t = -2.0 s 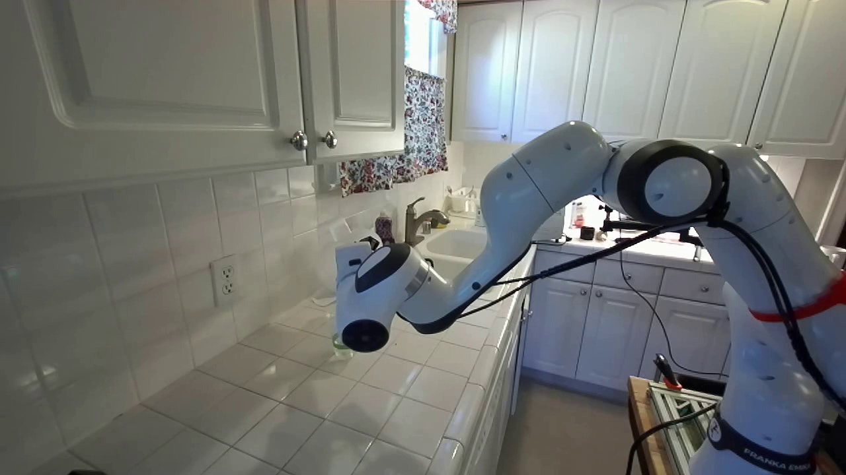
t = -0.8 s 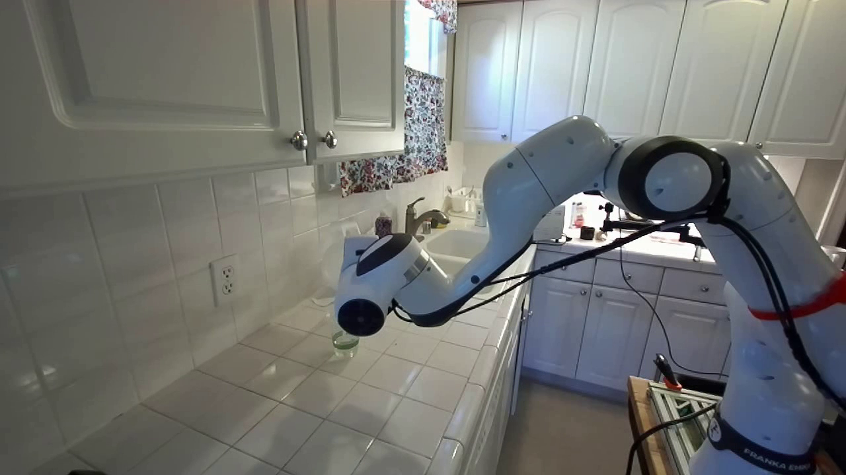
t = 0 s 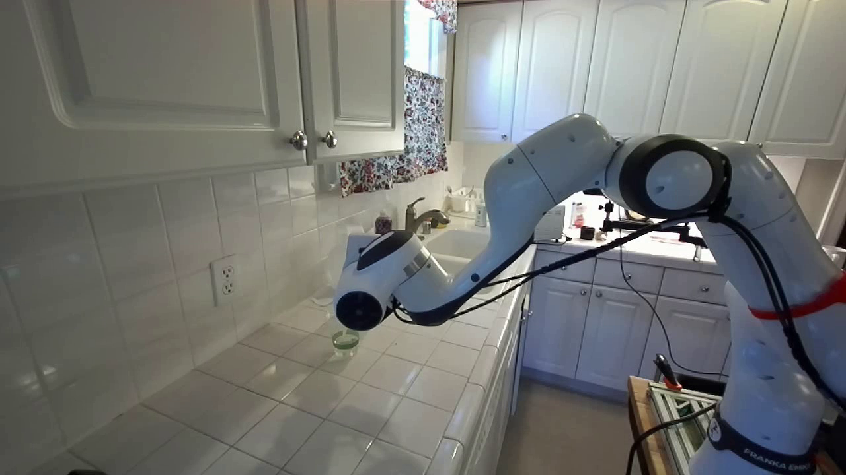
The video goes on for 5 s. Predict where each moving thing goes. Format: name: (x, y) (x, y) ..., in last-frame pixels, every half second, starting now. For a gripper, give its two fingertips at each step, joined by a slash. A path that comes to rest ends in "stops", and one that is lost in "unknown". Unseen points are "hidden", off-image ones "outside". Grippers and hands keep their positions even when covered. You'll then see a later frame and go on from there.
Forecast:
translucent plastic jug with red label: (350, 263) (354, 264) (358, 266) (361, 270) (364, 273) (367, 276) stops
gripper: (366, 250)/(365, 251) (380, 260)/(379, 261) (387, 262)/(386, 263) (387, 267)/(385, 267) (387, 265)/(386, 265) (386, 265)/(385, 266) (389, 264)/(387, 265) (395, 264)/(393, 264) stops

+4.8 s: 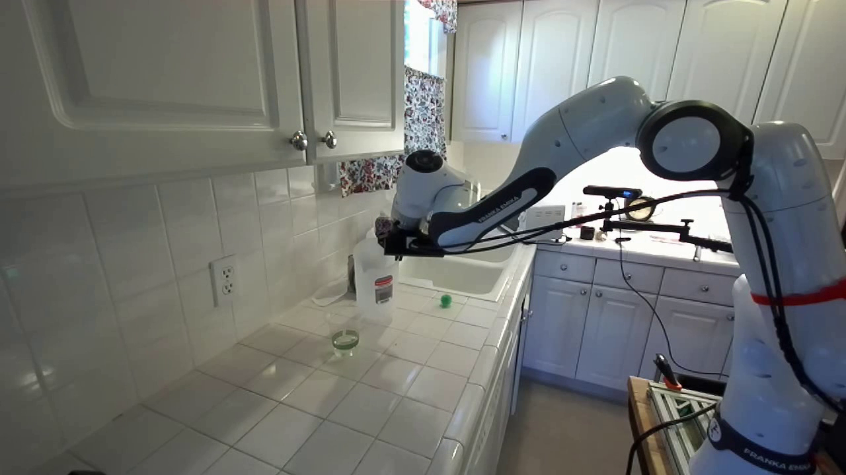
gripper: (398, 256)/(396, 256) (394, 264)/(392, 264) (397, 267)/(395, 267) (401, 266)/(400, 266) (401, 266)/(399, 266) (400, 267)/(399, 267) (407, 267)/(394, 267) (419, 255)/(390, 255) (411, 240)/(381, 242) (400, 246)/(372, 250) (406, 256)/(378, 262)

